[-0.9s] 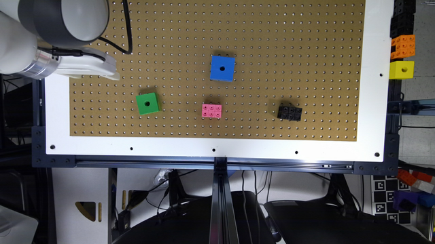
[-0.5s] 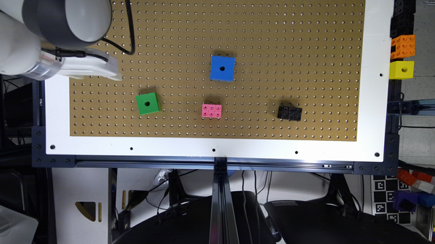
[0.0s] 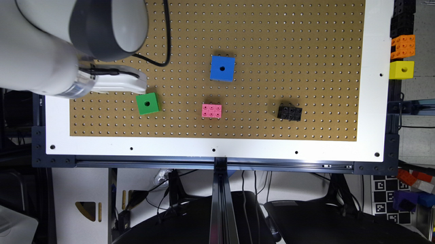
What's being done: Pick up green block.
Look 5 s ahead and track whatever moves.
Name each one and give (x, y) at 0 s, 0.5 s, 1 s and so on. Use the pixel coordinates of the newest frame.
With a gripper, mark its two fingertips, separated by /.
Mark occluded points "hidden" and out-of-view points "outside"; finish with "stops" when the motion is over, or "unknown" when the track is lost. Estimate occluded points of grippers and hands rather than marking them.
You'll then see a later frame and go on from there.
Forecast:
green block: (148, 104) (148, 104) (148, 104) (148, 104) (148, 104) (148, 104) (148, 104) (147, 103) (142, 102) (137, 101) (132, 100)
robot gripper: (104, 91)/(144, 91) (111, 93)/(150, 94) (120, 99)/(156, 100) (128, 103)/(162, 104) (135, 104)/(166, 105) (139, 105)/(167, 105) (140, 105)/(165, 105) (138, 104)/(159, 105) (132, 103)/(155, 103) (126, 102)/(151, 102) (120, 101)/(147, 101)

